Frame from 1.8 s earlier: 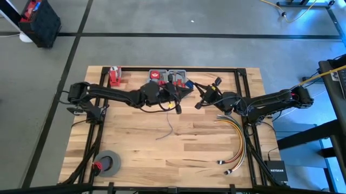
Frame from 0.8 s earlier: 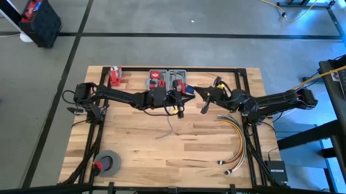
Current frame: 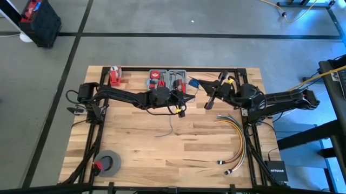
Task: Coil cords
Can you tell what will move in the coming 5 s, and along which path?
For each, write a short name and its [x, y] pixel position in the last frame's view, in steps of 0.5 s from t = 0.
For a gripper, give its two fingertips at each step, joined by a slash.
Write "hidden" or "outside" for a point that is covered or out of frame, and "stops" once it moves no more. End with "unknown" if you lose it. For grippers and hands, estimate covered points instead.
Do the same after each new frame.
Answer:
blue spool of thin gray wire: [194, 83] [190, 85] [187, 88] [183, 90] [183, 88] stops
robot's left gripper: [194, 97]/[194, 97] [180, 88]/[180, 88] [171, 84]/[171, 84] [181, 93]/[181, 93] [189, 98]/[189, 98] [189, 98]/[189, 98] [186, 102]/[187, 103] [173, 105]/[174, 109] [181, 102]/[182, 107] [185, 106]/[185, 111] [185, 106]/[185, 108]
robot's right gripper: [199, 81]/[199, 81] [195, 90]/[195, 90] [191, 91]/[191, 91] [188, 87]/[188, 87] [185, 89]/[185, 89] [188, 83]/[188, 82] [188, 84]/[188, 84] stops

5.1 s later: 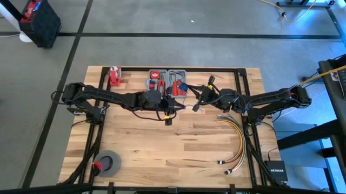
blue spool of thin gray wire: [183, 87] [182, 92] [182, 92] [183, 92] [184, 94] [188, 100] [189, 101] [186, 100] [185, 98] [183, 94] [181, 91]
robot's left gripper: [185, 106]/[185, 107] [190, 103]/[190, 103] [185, 98]/[185, 98] [191, 96]/[191, 96] [187, 97]/[187, 97] [185, 99]/[185, 99] [184, 99]/[184, 99] [168, 84]/[168, 84] [168, 90]/[168, 90] [175, 97]/[175, 97] [191, 100]/[191, 100]
robot's right gripper: [188, 85]/[188, 85] [185, 89]/[185, 89] [189, 92]/[189, 92] [185, 93]/[185, 93] [187, 93]/[187, 93] [192, 97]/[192, 97] [193, 98]/[193, 98] [191, 96]/[191, 96] [189, 88]/[190, 88] [187, 87]/[187, 87] [186, 87]/[186, 86]

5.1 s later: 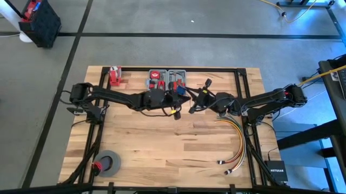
blue spool of thin gray wire: [181, 91] [183, 87] [184, 84] [184, 89] [183, 93] [180, 90] [177, 88] [177, 86] [178, 86] [182, 81] [182, 89]
robot's left gripper: [191, 98]/[191, 98] [189, 95]/[189, 95] [188, 96]/[188, 96] [175, 92]/[175, 92] [167, 86]/[167, 86] [179, 98]/[179, 98] [186, 97]/[186, 98] [184, 90]/[184, 90] [185, 91]/[185, 91] [185, 92]/[185, 92] [172, 88]/[172, 88]
robot's right gripper: [185, 88]/[185, 88] [187, 89]/[187, 89] [188, 81]/[188, 81] [187, 87]/[187, 87] [188, 88]/[188, 88] [183, 87]/[183, 87] [180, 85]/[180, 85] [179, 85]/[179, 84] [181, 83]/[181, 83] [184, 77]/[184, 76] [185, 87]/[185, 87]

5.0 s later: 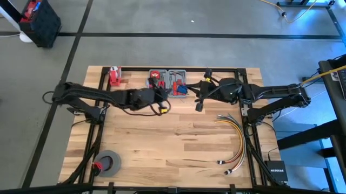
blue spool of thin gray wire: [182, 89] [181, 91] [179, 90] [178, 90] [177, 90] [178, 90] [178, 91] [178, 91] [177, 93] [181, 98] [179, 98]
robot's left gripper: [172, 88]/[172, 88] [162, 84]/[162, 84] [165, 91]/[165, 92] [175, 100]/[176, 104] [189, 108]/[189, 114] [186, 110]/[186, 115] [188, 107]/[188, 112] [189, 108]/[189, 113] [187, 100]/[187, 100] [171, 96]/[171, 96] [169, 96]/[169, 97]

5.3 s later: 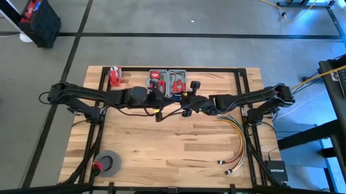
blue spool of thin gray wire: [176, 98] [176, 99] [176, 101] hidden [179, 109] stops
robot's left gripper: [174, 102]/[174, 102] [180, 104]/[180, 104] [179, 108]/[179, 108] [179, 115]/[179, 115] [178, 115]/[178, 115] [178, 114]/[179, 116] [174, 112]/[174, 116] [179, 106]/[180, 110] [177, 106]/[178, 109] [178, 113]/[177, 117] [179, 108]/[178, 111]
robot's right gripper: [179, 92]/[179, 92] [177, 94]/[177, 94] [179, 100]/[179, 100] [181, 107]/[181, 107] [181, 110]/[181, 107] [183, 112]/[183, 108] [186, 112]/[185, 107] [189, 116]/[190, 111] [189, 113]/[190, 109] stops

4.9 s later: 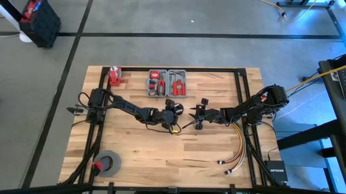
blue spool of thin gray wire: [178, 109] [179, 106] [181, 103] [180, 105] [180, 106] [179, 107] [177, 105] [174, 101] [170, 98] [165, 101] [160, 105]
robot's left gripper: [178, 109]/[177, 112] [178, 107]/[177, 107] [179, 99]/[179, 99] [177, 100]/[177, 100] [176, 102]/[176, 102] [176, 103]/[176, 103] [176, 102]/[176, 102] [176, 102]/[176, 102] [175, 95]/[175, 95] [174, 103]/[174, 103] [162, 104]/[163, 107]
robot's right gripper: [189, 113]/[190, 109] [189, 113]/[190, 109] [191, 105]/[193, 100] [191, 106]/[191, 100] [188, 109]/[189, 103] [190, 108]/[190, 102] [187, 109]/[188, 104] [186, 107]/[186, 106] [185, 113]/[185, 113] [193, 104]/[193, 104] [192, 109]/[194, 103]

